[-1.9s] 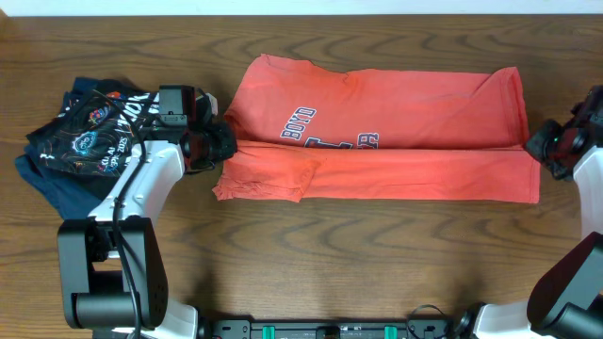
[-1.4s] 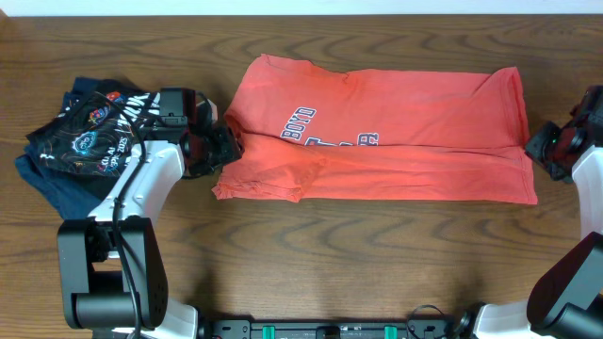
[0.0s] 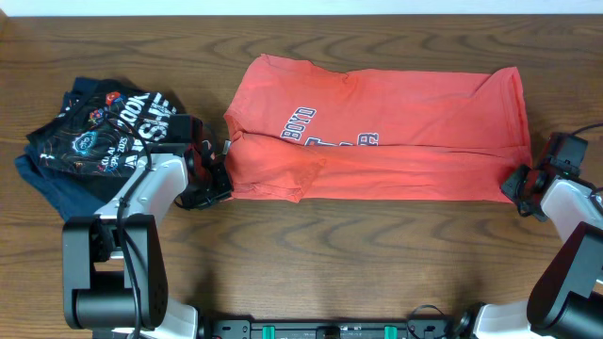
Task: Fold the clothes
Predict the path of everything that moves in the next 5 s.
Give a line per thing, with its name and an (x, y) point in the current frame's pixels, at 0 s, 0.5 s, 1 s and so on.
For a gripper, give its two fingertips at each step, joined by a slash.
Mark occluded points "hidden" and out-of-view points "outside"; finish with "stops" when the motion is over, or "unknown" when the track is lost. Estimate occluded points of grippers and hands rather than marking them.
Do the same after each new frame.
red T-shirt: (376, 134) (376, 134) (376, 134) (376, 134) (377, 135) (378, 135) (372, 138) (368, 140) (365, 144) (366, 152) (372, 161)
robot's left gripper: (219, 198)/(228, 194) (217, 200)/(226, 196) (219, 193)/(220, 193) (207, 201)/(208, 201) (212, 205)/(230, 198) (222, 190)/(223, 190) (214, 196)/(215, 196) (212, 207)/(212, 207) (211, 208)/(212, 208) (202, 218)/(203, 217) (205, 220)/(206, 220)
robot's right gripper: (520, 192)/(523, 195) (523, 196)/(523, 196) (522, 204)/(522, 204) (538, 218)/(538, 218) (539, 219)/(539, 219) (539, 219)/(539, 219) (537, 217)/(537, 217) (504, 187)/(505, 189) (500, 186)/(500, 186) (510, 196)/(510, 196) (519, 226)/(519, 226)

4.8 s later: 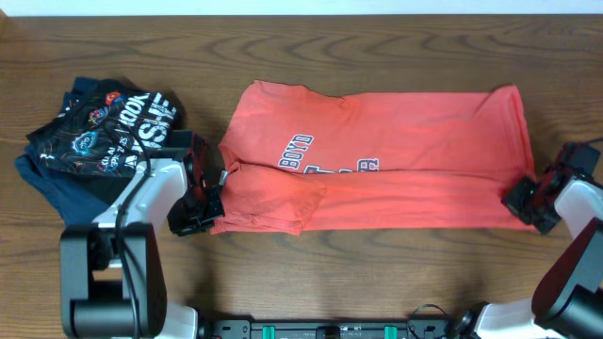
robot's left gripper: (207, 229)/(207, 228) (197, 182)/(212, 177) (202, 111)/(226, 104) (228, 83)/(249, 78) (255, 78)/(273, 76) (254, 82)/(270, 80) (263, 87)/(263, 87) (263, 94)/(264, 94) (263, 98)/(264, 98) (263, 99)/(264, 99) (256, 100)/(257, 99)
robot's right gripper: (516, 214)/(516, 214) (531, 193)/(543, 204) (515, 152)/(546, 173) (500, 149)/(536, 170) (498, 152)/(534, 173) (500, 153)/(535, 173) (507, 153)/(537, 170) (509, 131)/(541, 149) (505, 93)/(531, 106) (512, 101)/(512, 101) (533, 109)/(533, 109)

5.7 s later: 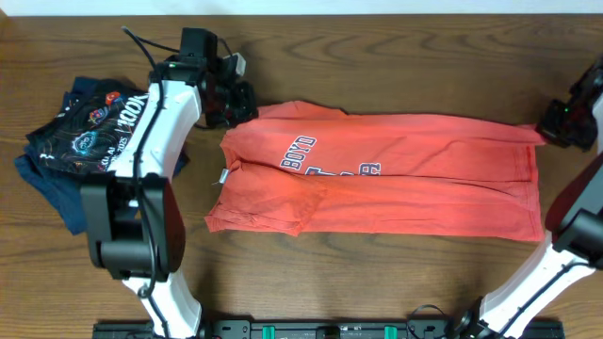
red T-shirt: (371, 172) (372, 190) (369, 195) (368, 196) (365, 200) stops
robot's left gripper: (255, 114)/(256, 114) (240, 155)/(241, 155) (236, 174)/(237, 174) (232, 184)/(233, 183) (226, 202)/(227, 202) (216, 207)/(230, 205) (223, 192)/(238, 189) (272, 161)/(295, 161) (300, 171)/(322, 173) (306, 181)/(307, 181) (314, 183)/(315, 183)
robot's right gripper: (550, 140)/(550, 140) (559, 165)/(559, 165) (532, 205)/(532, 205) (538, 200)/(538, 200) (544, 215)/(544, 215) (539, 221)/(548, 227) (519, 206)/(526, 210) (492, 211)/(500, 217) stops

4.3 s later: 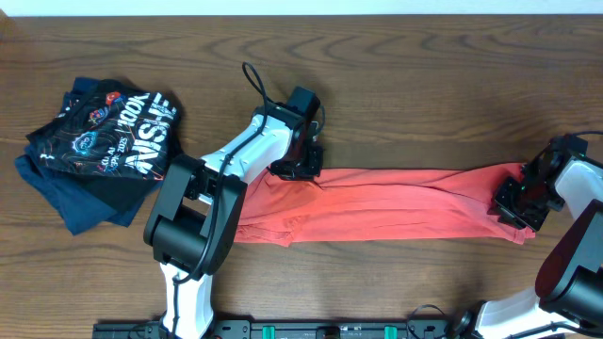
red T-shirt: (361, 202) (361, 203) (363, 204) (363, 204) (363, 204) (371, 209) (378, 212) stops
robot's left gripper: (306, 178)/(311, 178) (305, 178)/(305, 178) (343, 207)/(344, 207) (340, 213)/(351, 218) (310, 183)/(322, 186) (323, 190)/(332, 191) (355, 218)/(366, 222) (317, 163)/(340, 166) (307, 168)/(329, 170) (315, 172)/(322, 173) (334, 190)/(335, 190)

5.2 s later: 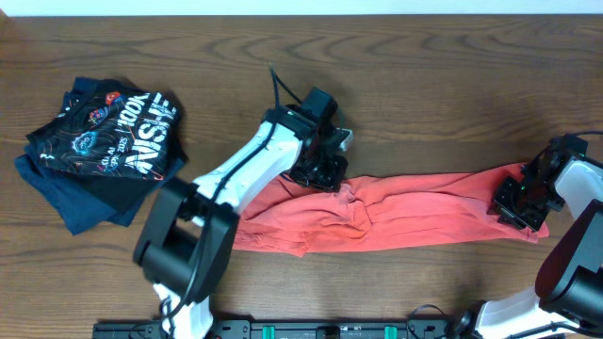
red T-shirt: (376, 213) (376, 213) (376, 213) (376, 213) (376, 213) (376, 213) (376, 213) (375, 211) (372, 199) (369, 192) (369, 192)
robot's left gripper: (339, 188)/(340, 188) (336, 205)/(340, 206) (328, 205)/(332, 207) (351, 205)/(352, 206) (331, 200)/(333, 201) (307, 203)/(310, 204) (267, 197)/(271, 197) (251, 208)/(261, 206) (246, 185)/(258, 182) (222, 174)/(244, 168) (208, 184)/(240, 175)
robot's right gripper: (489, 212)/(497, 218) (489, 212)/(498, 219) (489, 212)/(498, 219) (489, 212)/(498, 219) (489, 212)/(497, 219) (489, 213)/(497, 219) (489, 213)/(497, 219) (489, 212)/(497, 219) (491, 182)/(500, 188) (493, 161)/(510, 171) (517, 178)/(544, 187)

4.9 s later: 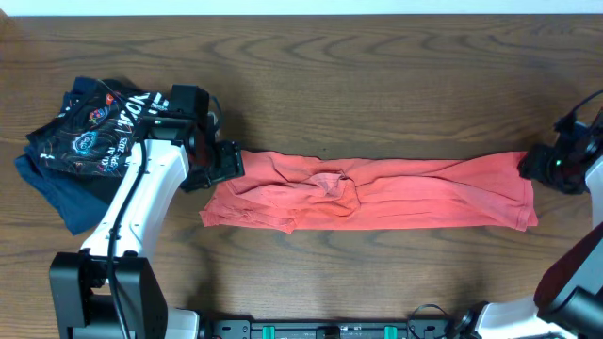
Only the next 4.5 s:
red T-shirt: (369, 192) (369, 192) (369, 192) (369, 192) (384, 189) (403, 185) (381, 187) (366, 189) stops
robot's right gripper: (519, 169)/(546, 178) (519, 190)/(546, 197) (510, 194)/(534, 201) (509, 192)/(530, 198) (513, 190)/(513, 190) (555, 161)/(555, 161) (482, 140)/(482, 140) (435, 166)/(435, 166) (418, 181)/(419, 181) (382, 178)/(398, 178)

